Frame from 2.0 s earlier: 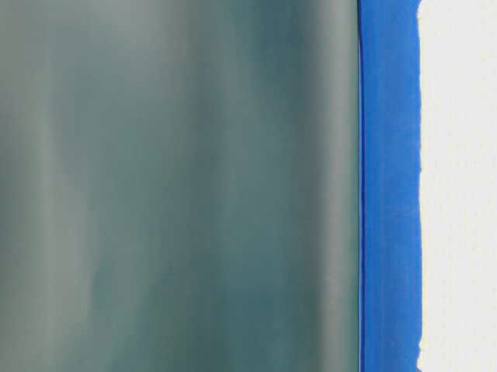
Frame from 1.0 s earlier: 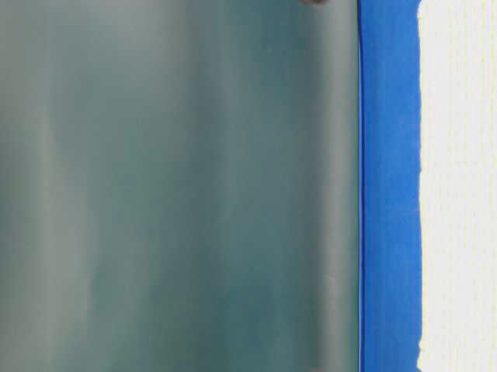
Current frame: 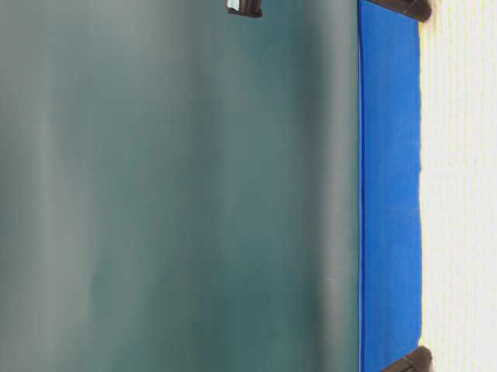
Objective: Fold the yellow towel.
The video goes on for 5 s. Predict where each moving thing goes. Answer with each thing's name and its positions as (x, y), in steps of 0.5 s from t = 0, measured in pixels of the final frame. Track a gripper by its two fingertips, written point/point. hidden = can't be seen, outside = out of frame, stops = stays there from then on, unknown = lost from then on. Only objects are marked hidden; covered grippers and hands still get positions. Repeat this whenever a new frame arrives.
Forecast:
yellow checked towel: (459, 186) (458, 186) (448, 183) (453, 182) (463, 181) (473, 180) (480, 169) (486, 156) (488, 151) stops
left gripper: (429, 354)/(425, 350) (430, 359)/(425, 355) (393, 352)/(387, 347) outside outside outside outside outside outside outside outside
right gripper: (429, 13)/(425, 19) (426, 16)/(420, 22) (388, 27)/(382, 32) outside outside outside outside outside outside outside outside

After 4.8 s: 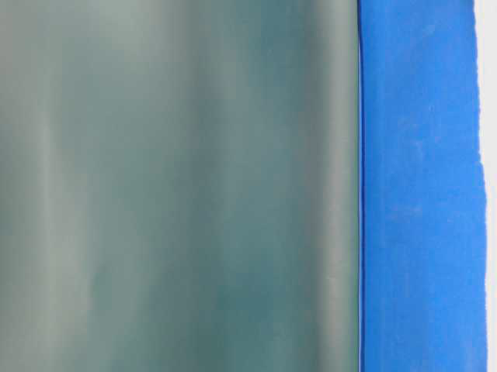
yellow checked towel: (488, 151) (489, 153) (488, 147) (450, 175) (429, 173) (419, 149) (409, 96) (417, 89) (428, 120) (432, 145) (439, 171)
left gripper: outside outside outside outside outside (375, 131)/(363, 124) (376, 54)/(363, 51) (409, 21)/(396, 17) (443, 68)/(428, 63) (463, 125)/(446, 122) (489, 165)/(433, 167)
right gripper: outside outside outside outside outside (292, 123)/(286, 126) (291, 124)/(285, 127) (301, 134)/(295, 137) (313, 153)/(307, 157) (321, 175)/(315, 179) (334, 196)/(327, 201)

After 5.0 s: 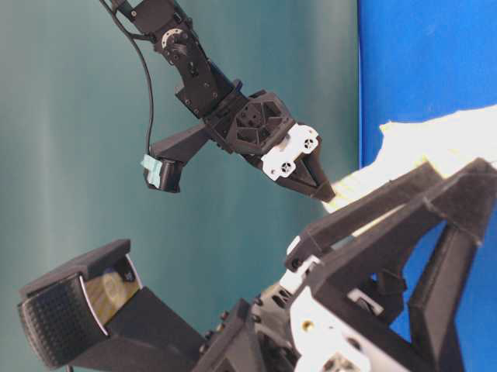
yellow checked towel: (439, 170) (444, 195) (444, 197) (444, 197) (444, 197) (444, 197) (444, 197) (444, 197) (439, 195) (431, 192) (421, 190)
left gripper: (489, 164)/(433, 166) (468, 250)/(425, 228) (398, 370)/(376, 337) (351, 367)/(334, 344) (338, 306)/(327, 297) (367, 244)/(360, 240) (388, 232)/(382, 227) (395, 233)/(389, 228) (382, 232)/(377, 227) (357, 230)/(351, 226) (344, 230)/(338, 225)
right gripper: (334, 196)/(327, 201) (342, 190)/(335, 196) (332, 114)/(325, 119) (330, 72)/(322, 78) (341, 90)/(334, 96) (373, 129)/(367, 135) (397, 141)/(391, 148) (401, 145)/(395, 151) (391, 145)/(385, 151) (376, 145)/(370, 150) (358, 139)/(351, 144)

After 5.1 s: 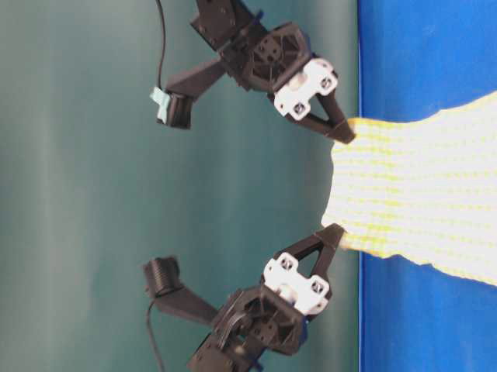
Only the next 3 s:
yellow checked towel: (419, 189) (431, 185) (445, 182) (461, 181) (470, 181) (469, 183) (469, 185)
left gripper: (342, 229)/(336, 225) (385, 248)/(377, 242) (428, 266)/(420, 259) (472, 284)/(466, 277) (492, 302)/(483, 292) (480, 320)/(461, 302) (469, 337)/(438, 312)
right gripper: (354, 137)/(347, 143) (392, 120)/(384, 127) (430, 107)/(420, 116) (467, 100)/(456, 110) (478, 94)/(462, 107) (452, 92)/(428, 107) (426, 90)/(394, 108)

